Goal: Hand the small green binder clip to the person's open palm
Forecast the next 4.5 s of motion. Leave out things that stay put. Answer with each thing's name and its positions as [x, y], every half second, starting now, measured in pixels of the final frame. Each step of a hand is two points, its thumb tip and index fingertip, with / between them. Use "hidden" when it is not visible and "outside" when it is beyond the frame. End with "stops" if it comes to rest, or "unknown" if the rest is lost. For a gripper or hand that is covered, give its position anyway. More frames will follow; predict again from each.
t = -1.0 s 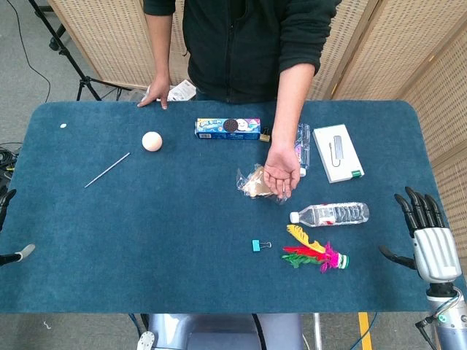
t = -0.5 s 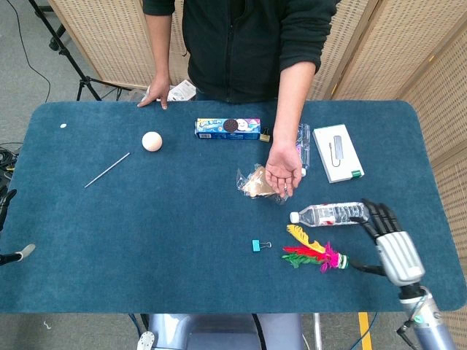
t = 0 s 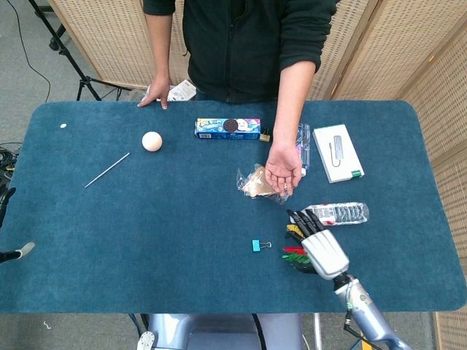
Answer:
small green binder clip: [260, 246] [260, 246] [260, 246] [260, 246] [260, 246] [260, 245] [267, 228] [283, 184] [284, 178] [285, 188]
right robot hand: [292, 262]/[286, 234] [277, 260]/[268, 234] [260, 256]/[254, 236] [258, 254]/[252, 236] [256, 252]/[253, 238] [257, 251]/[254, 237] [265, 236]/[262, 220] [279, 192]/[279, 176] [284, 190]/[282, 141] [312, 204]/[316, 151]

